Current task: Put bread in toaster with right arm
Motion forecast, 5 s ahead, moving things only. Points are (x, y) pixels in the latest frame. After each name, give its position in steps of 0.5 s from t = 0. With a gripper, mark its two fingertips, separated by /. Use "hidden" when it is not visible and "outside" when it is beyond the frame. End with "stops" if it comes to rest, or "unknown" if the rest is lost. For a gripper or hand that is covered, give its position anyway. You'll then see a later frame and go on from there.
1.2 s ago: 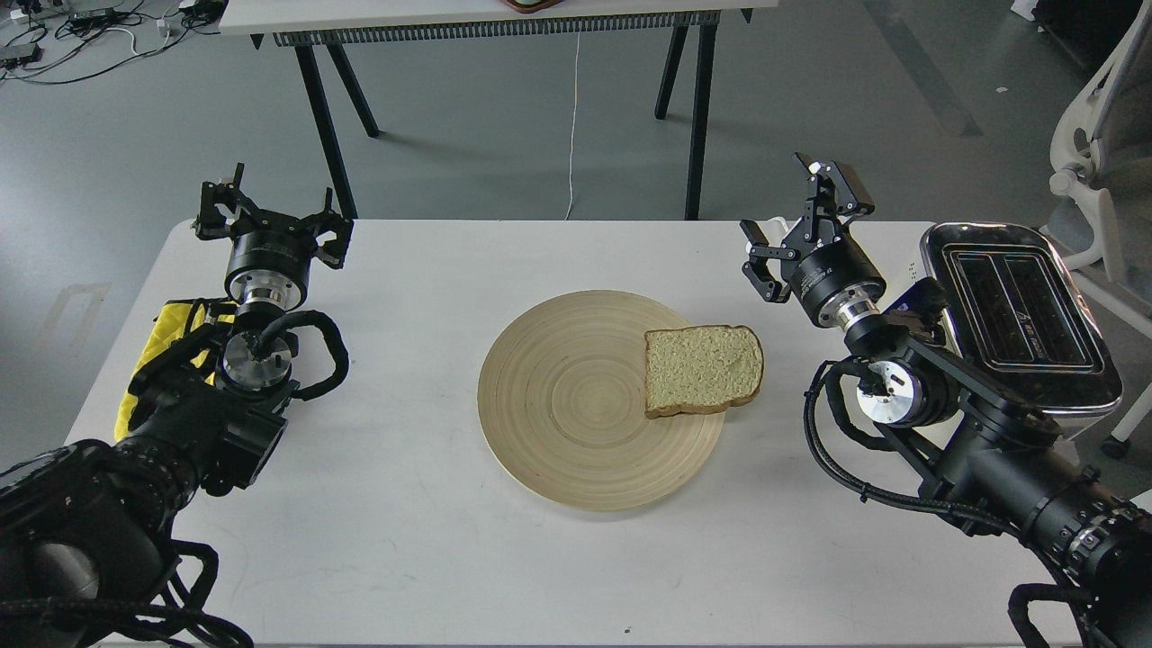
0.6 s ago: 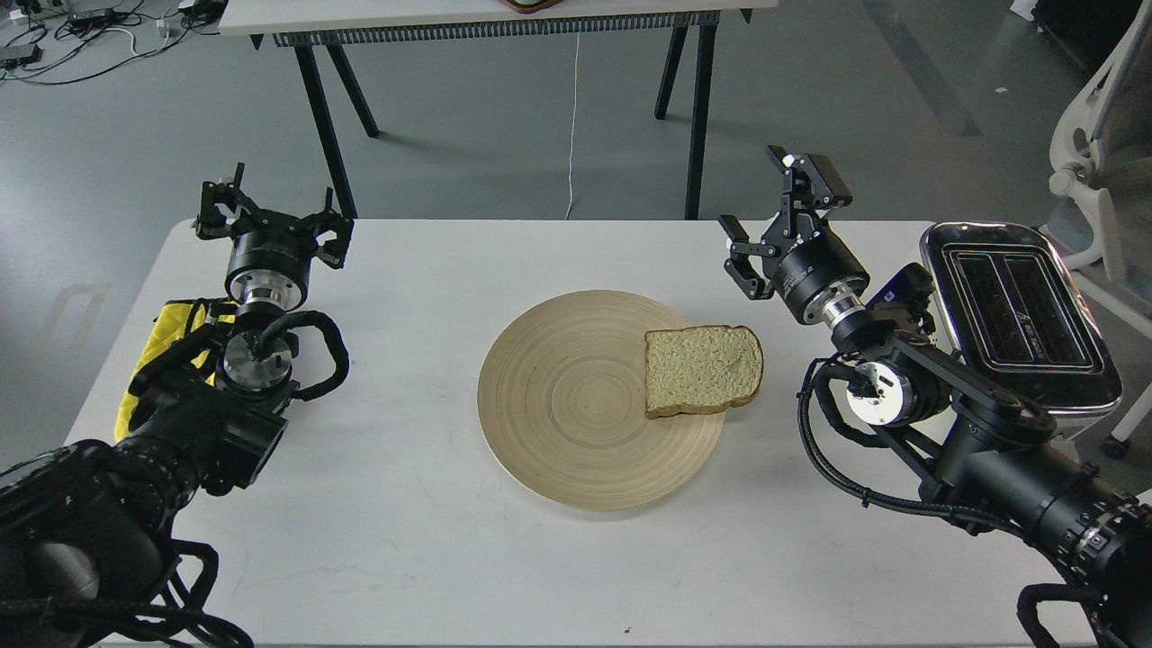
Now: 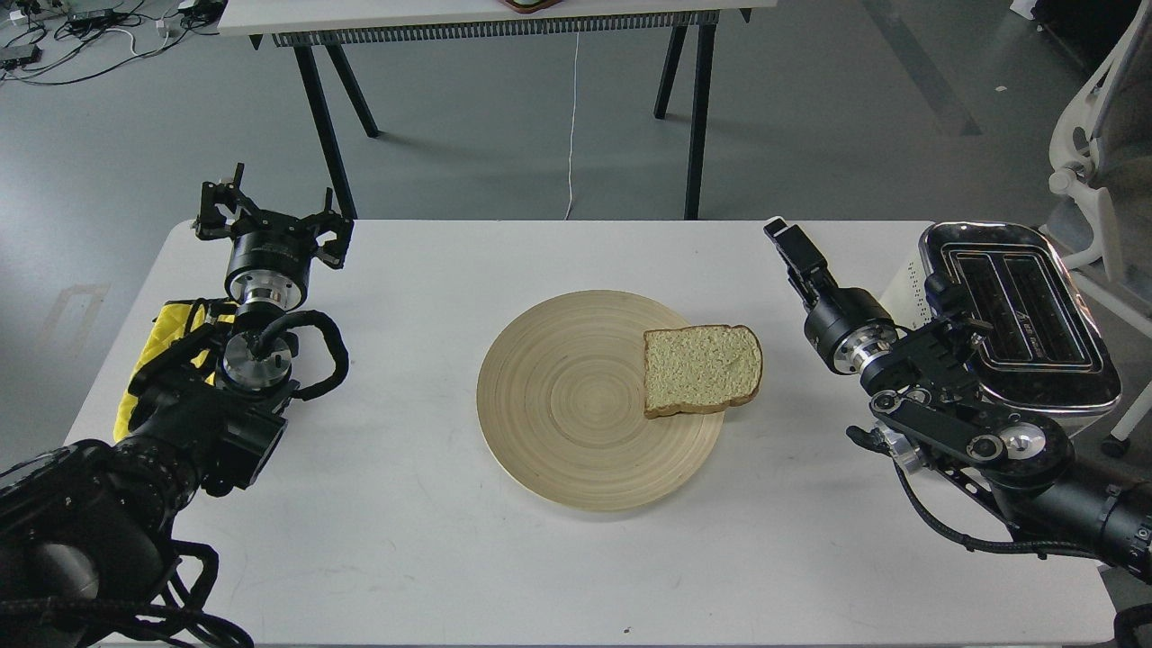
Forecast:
slice of bread: (702, 371) (702, 371) (697, 373) (704, 355) (925, 202) (1109, 190) (1072, 267) (1024, 294) (994, 305) hidden hidden
robot's right gripper: (773, 227)/(794, 273) (755, 301)/(788, 338) (724, 340)/(740, 357) (748, 330)/(748, 330) (1018, 147)/(1018, 147) outside (1130, 232)/(1130, 232) (1047, 256)/(1078, 271) (1051, 187)/(1102, 218) (861, 99)/(854, 167) (759, 117)/(724, 184)

